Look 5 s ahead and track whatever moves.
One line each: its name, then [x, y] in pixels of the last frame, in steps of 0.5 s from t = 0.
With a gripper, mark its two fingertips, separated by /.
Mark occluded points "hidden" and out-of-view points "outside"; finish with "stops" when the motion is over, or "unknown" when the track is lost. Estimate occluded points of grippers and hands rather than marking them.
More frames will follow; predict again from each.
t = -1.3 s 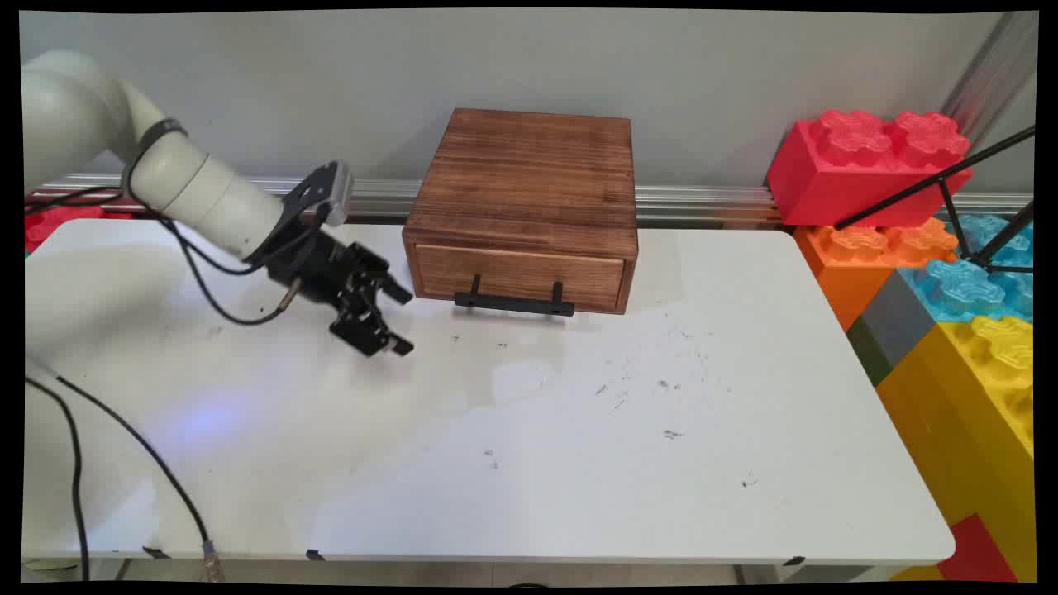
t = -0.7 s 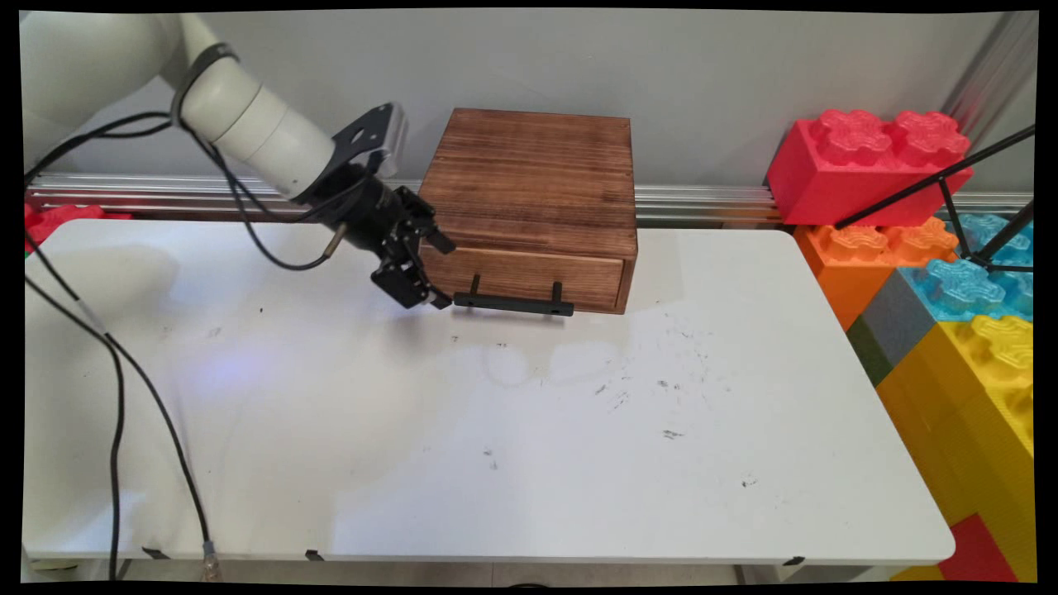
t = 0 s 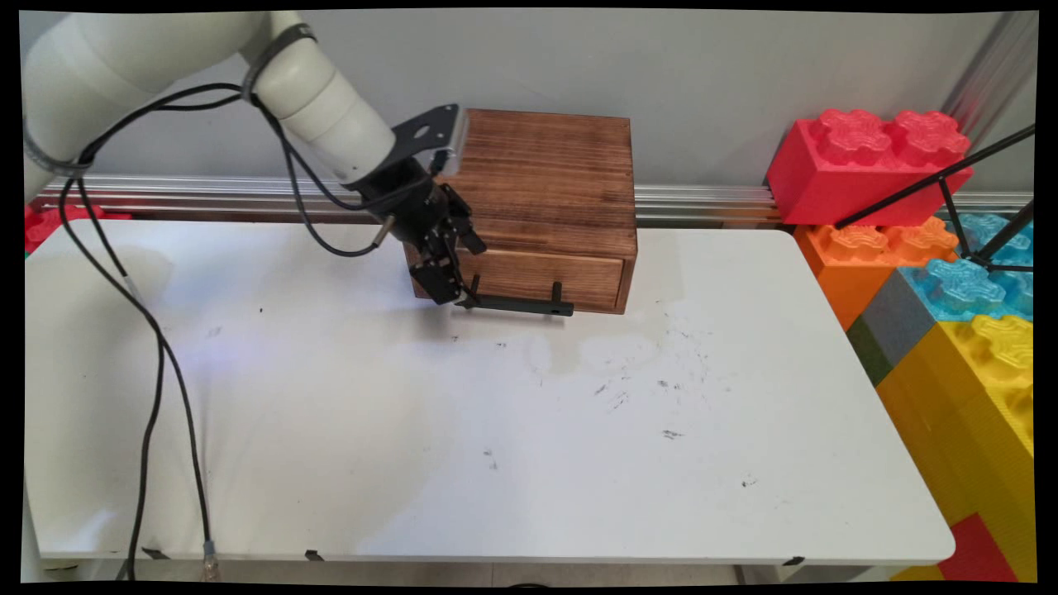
wooden drawer with black handle: [522, 235] [522, 235] [522, 235] [522, 235] [522, 235] [522, 235] [522, 238] [521, 251] [520, 268] [518, 285] [517, 302]
blue snack packet: hidden hidden hidden hidden hidden hidden hidden [540, 252] [540, 266] [538, 281] [536, 297]
black robot gripper: [484, 250]/[473, 304] [499, 260]/[490, 313] [509, 271]/[501, 324] [515, 283]/[509, 334] [522, 294]/[516, 344] [521, 299]/[514, 352] [517, 306]/[512, 362] [514, 325]/[509, 383] [507, 345]/[501, 405] [502, 365]/[493, 428] [497, 388]/[486, 455]

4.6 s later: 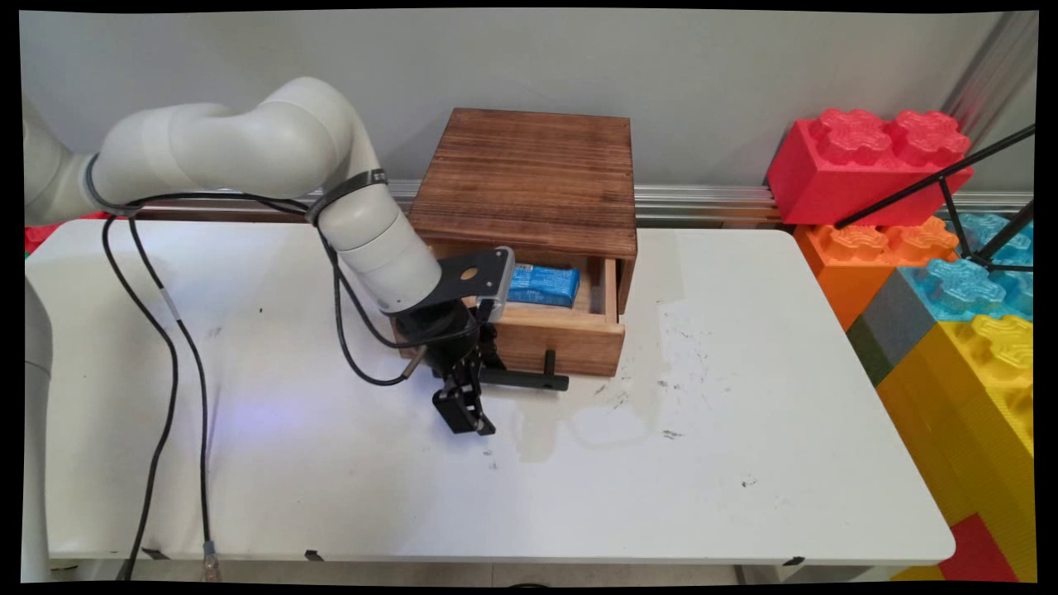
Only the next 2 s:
wooden drawer with black handle: [517, 289] [516, 306] [515, 322] [514, 334] [513, 340]
blue snack packet: [537, 284] [536, 300] [534, 315] [532, 326] [531, 331]
black robot gripper: [501, 370]/[491, 433] [496, 393]/[485, 460] [493, 416]/[481, 486] [492, 430]/[479, 503] [491, 436]/[477, 512]

